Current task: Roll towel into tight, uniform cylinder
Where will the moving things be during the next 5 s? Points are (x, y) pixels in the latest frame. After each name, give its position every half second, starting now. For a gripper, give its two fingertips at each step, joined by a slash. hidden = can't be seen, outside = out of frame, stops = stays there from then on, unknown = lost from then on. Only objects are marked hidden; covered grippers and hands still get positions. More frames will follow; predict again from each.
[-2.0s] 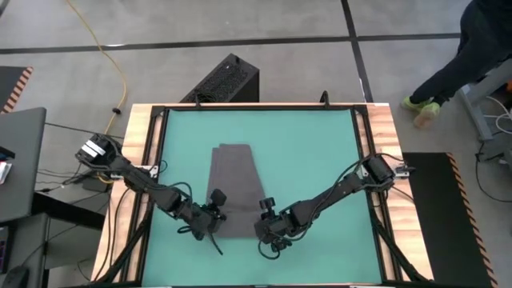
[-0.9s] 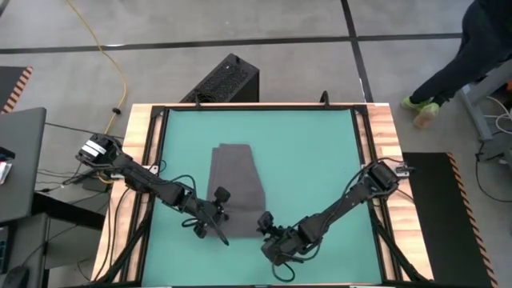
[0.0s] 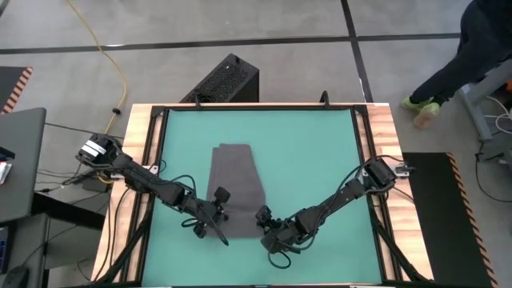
grey towel: (235, 194) (234, 193) (235, 193) (239, 196) (243, 195) (249, 194) (252, 192) (257, 190) (253, 188) (249, 185) (246, 184)
robot's left gripper: (230, 218)/(230, 218) (229, 219)/(229, 219) (230, 219)/(230, 219) (229, 221)/(229, 221) (228, 221)/(228, 221) (233, 215)/(233, 215) (240, 201)/(240, 201) (243, 207)/(243, 207) stops
robot's right gripper: (265, 234)/(257, 224) (261, 228)/(259, 225) (257, 229)/(257, 229) (262, 217)/(262, 217) (267, 216)/(268, 216) (280, 208)/(281, 208) (283, 207)/(283, 207) (291, 203)/(291, 203) (292, 191)/(292, 191) (284, 181)/(284, 181) (286, 182)/(286, 182)

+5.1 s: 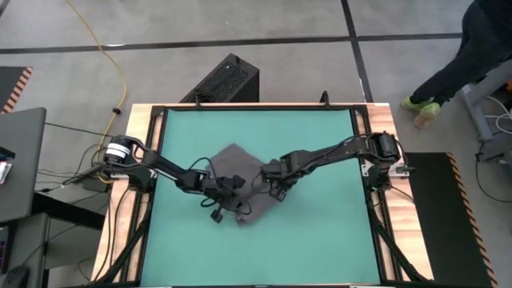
robot's left gripper: (241, 207)/(241, 207) (242, 196)/(242, 196) (248, 210)/(248, 210) (252, 205)/(252, 205) (245, 203)/(245, 203) (239, 204)/(239, 204) (236, 207)/(236, 207) (228, 214)/(228, 214) (225, 217)/(225, 217) (223, 213)/(223, 213) (216, 204)/(216, 204)
robot's right gripper: (284, 181)/(284, 181) (285, 183)/(285, 183) (283, 183)/(283, 183) (282, 183)/(282, 183) (278, 185)/(279, 183) (279, 179)/(280, 176) (270, 184)/(269, 180) (253, 178)/(251, 174) (240, 171)/(239, 167) (250, 172)/(249, 168) (252, 168)/(251, 164)

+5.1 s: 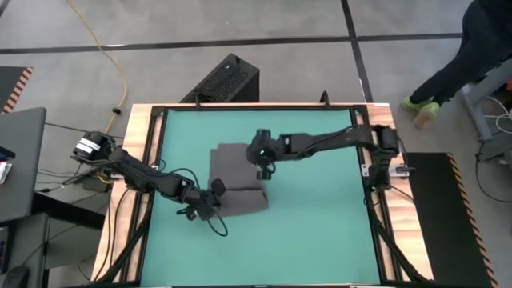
grey towel: (236, 182) (234, 181) (232, 180) (231, 180) (230, 180) (232, 179) (233, 179) (233, 179) (229, 186) (227, 189) (224, 192)
robot's left gripper: (215, 204)/(215, 204) (216, 203)/(216, 203) (221, 205)/(221, 205) (228, 201)/(228, 201) (234, 199)/(234, 199) (232, 200)/(232, 200) (232, 201)/(232, 201) (232, 201)/(232, 201) (231, 208)/(231, 208) (229, 213)/(229, 213) (228, 216)/(228, 216)
robot's right gripper: (250, 161)/(250, 157) (248, 205)/(243, 194) (252, 198)/(250, 190) (249, 201)/(247, 192) (254, 200)/(251, 191) (271, 206)/(263, 198) (270, 207)/(262, 198) (271, 205)/(264, 198) (267, 204)/(266, 203) (261, 197)/(261, 196) (257, 191)/(257, 190)

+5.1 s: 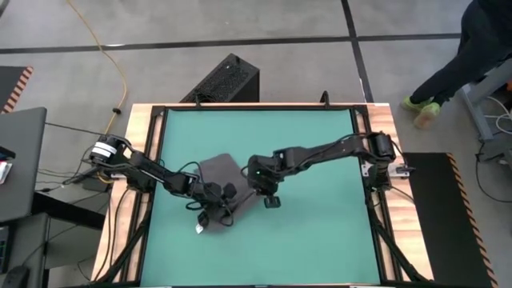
robot's left gripper: (228, 216)/(228, 216) (225, 220)/(225, 220) (225, 219)/(225, 219) (226, 217)/(226, 217) (224, 212)/(224, 212) (212, 204)/(212, 204) stops
robot's right gripper: (258, 193)/(257, 190) (268, 200)/(266, 196) (256, 201)/(253, 196) (241, 182)/(239, 177) (247, 185)/(245, 180) (246, 189)/(245, 184) (242, 168)/(241, 162) (239, 161)/(238, 151) (237, 161)/(237, 152) (237, 162)/(237, 161) (226, 173)/(226, 167)

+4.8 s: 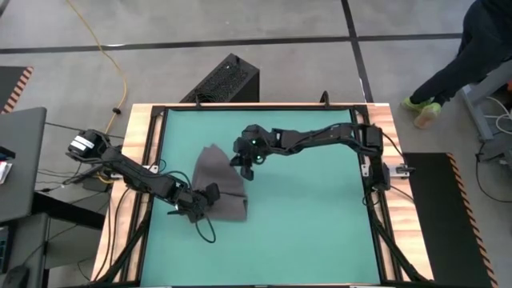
robot's right gripper: (230, 165)/(230, 163) (232, 174)/(233, 164) (240, 162)/(245, 156) (233, 169)/(238, 164) (232, 170)/(232, 169) (229, 188)/(229, 188) (235, 171)/(240, 166) (234, 171)/(240, 165) (235, 170)/(236, 170) (234, 192)/(235, 192) (237, 184)/(238, 183)

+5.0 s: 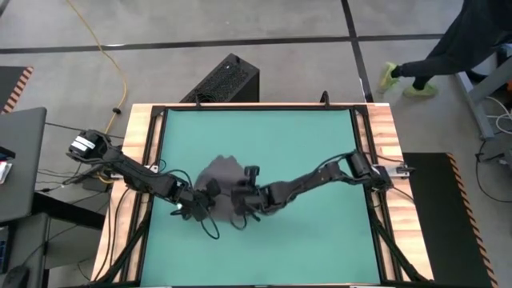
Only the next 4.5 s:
grey towel: (220, 190) (218, 192) (220, 196) (221, 196) (222, 195) (223, 195) (223, 195) (222, 196) (214, 197) (207, 198)
robot's left gripper: (211, 203)/(211, 203) (206, 210)/(206, 210) (208, 216)/(208, 216) (214, 217)/(214, 217) (227, 214)/(227, 214) (216, 219)/(216, 219) (215, 214)/(215, 214) (214, 216)/(214, 216) (214, 220)/(214, 220) (214, 223)/(214, 223)
robot's right gripper: (237, 184)/(238, 183) (254, 172)/(254, 167) (251, 218)/(249, 213) (250, 235)/(243, 227) (251, 232)/(243, 223) (253, 230)/(244, 222) (250, 226)/(242, 217) (245, 222)/(245, 220) (245, 206)/(245, 204) (238, 194)/(239, 192)

